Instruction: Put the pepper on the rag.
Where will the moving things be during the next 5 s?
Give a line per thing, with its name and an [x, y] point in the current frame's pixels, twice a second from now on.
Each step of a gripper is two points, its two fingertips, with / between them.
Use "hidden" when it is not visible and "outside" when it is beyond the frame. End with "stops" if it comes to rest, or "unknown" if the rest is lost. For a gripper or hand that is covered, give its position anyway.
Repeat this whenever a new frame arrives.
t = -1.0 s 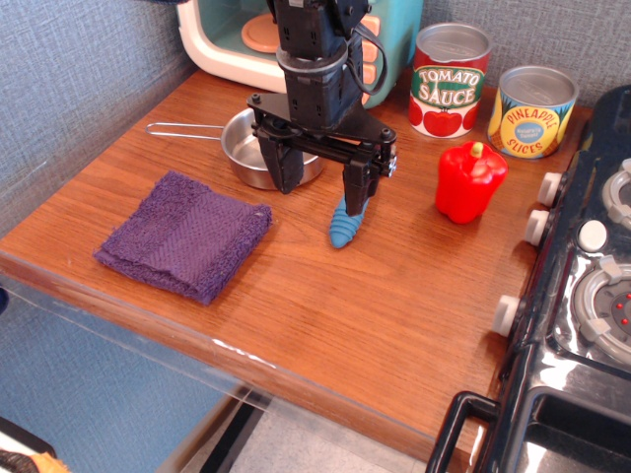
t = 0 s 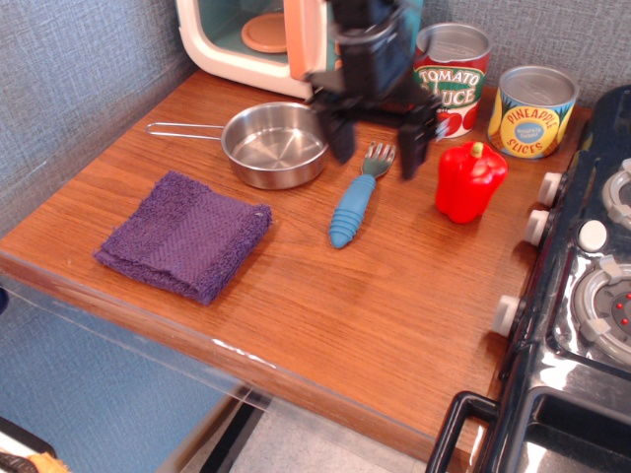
red bell pepper: [469, 182] [469, 182] [468, 183] [472, 182] [473, 179] [457, 169] [384, 131] [263, 142] [189, 190] [180, 195] [176, 204]
black robot gripper: [343, 162]/[408, 178] [424, 140]/[493, 157] [431, 163]/[499, 180] [437, 171]/[506, 191] [440, 171]/[509, 192] [421, 163]/[491, 179] [345, 126]/[421, 134] [224, 138]/[299, 142] [148, 189]/[220, 192] [137, 194]/[210, 197] [137, 191]/[209, 192]

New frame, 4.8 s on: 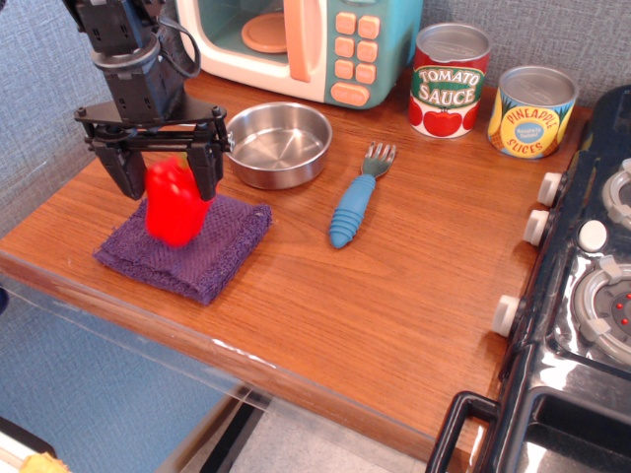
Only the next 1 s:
black robot gripper: [135, 198]/[207, 200] [140, 181]/[213, 180] [156, 138]/[231, 138]

